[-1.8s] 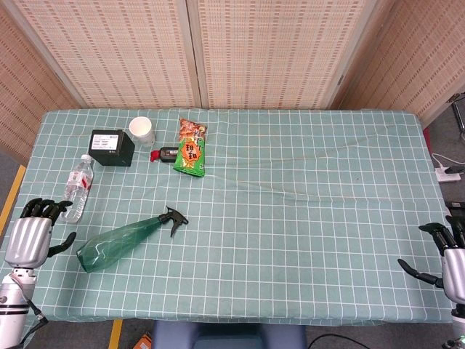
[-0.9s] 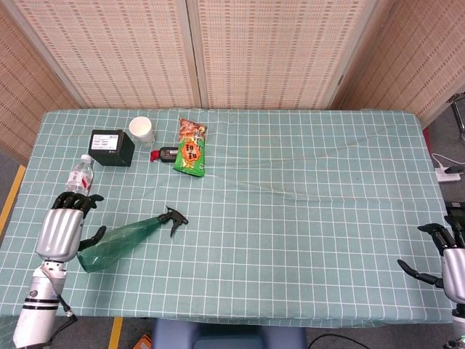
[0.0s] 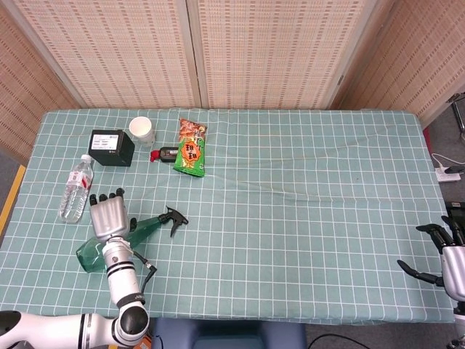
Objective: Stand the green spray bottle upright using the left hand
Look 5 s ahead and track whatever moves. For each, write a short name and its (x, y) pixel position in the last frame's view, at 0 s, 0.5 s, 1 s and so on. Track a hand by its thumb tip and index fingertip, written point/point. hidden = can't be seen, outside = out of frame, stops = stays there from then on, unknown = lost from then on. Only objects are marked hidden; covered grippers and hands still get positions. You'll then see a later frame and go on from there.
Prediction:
green spray bottle: (125, 241) (125, 241) (125, 241) (125, 241) (125, 241) (124, 240) (123, 240) (125, 242) (137, 218) (145, 186) (123, 164)
left robot hand: (134, 219)/(122, 190) (132, 225)/(118, 194) (144, 229)/(128, 196) (157, 230)/(142, 196) (157, 230)/(143, 197) (152, 232)/(138, 201) (147, 235)/(134, 205) (149, 232)/(136, 207) (162, 209)/(150, 188) (157, 173)/(137, 155) (125, 152)/(97, 138)

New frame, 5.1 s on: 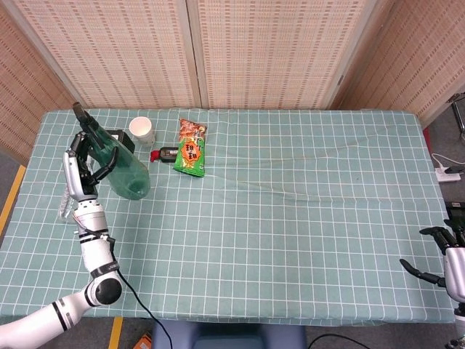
green spray bottle: (117, 160) (109, 167) (111, 177) (110, 183) (110, 185) (113, 189) (116, 190) (121, 191) (128, 191) (131, 190) (134, 190)
left robot hand: (117, 148)/(89, 135) (113, 159)/(85, 144) (112, 166)/(87, 154) (109, 170)/(86, 160) (108, 172)/(84, 162) (111, 177)/(82, 165) (116, 180)/(85, 166) (122, 184)/(90, 165) (134, 191)/(104, 159) (139, 193)/(108, 155) (135, 194)/(103, 154)
right robot hand: (400, 260)/(420, 232) (405, 260)/(426, 233) (408, 260)/(430, 233) (408, 259)/(430, 231) (406, 259)/(429, 230) (406, 258)/(429, 230) (405, 258)/(428, 230) (405, 258)/(427, 230) stops

